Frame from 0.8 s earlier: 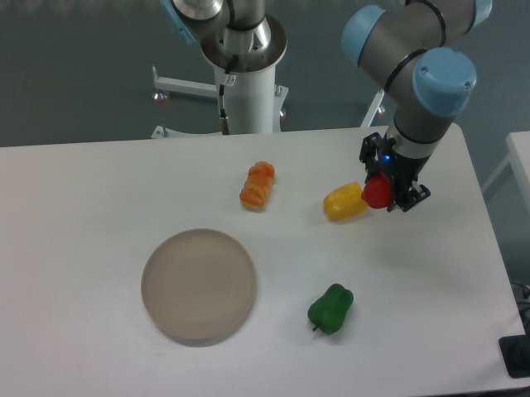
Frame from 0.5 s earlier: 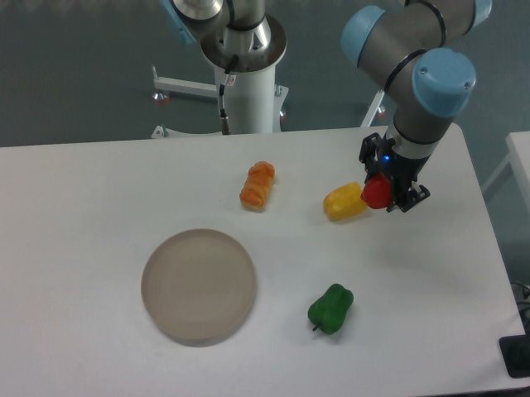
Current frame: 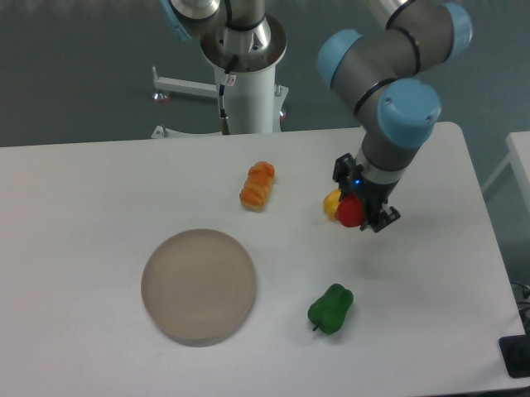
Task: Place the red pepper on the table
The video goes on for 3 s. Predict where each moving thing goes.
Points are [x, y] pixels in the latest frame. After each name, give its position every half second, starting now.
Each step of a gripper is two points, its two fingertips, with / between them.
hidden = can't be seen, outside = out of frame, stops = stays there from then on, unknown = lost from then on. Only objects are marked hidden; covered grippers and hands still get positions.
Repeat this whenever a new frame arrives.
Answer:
red pepper: [352, 209] [326, 222] [311, 229] [296, 237] [292, 241] [296, 240] [300, 240]
gripper: [358, 220]/[349, 209] [331, 231]/[323, 221] [307, 245]/[299, 234] [301, 247]/[290, 232] [306, 258]/[281, 226] [334, 254]/[305, 221] [374, 226]/[347, 190]

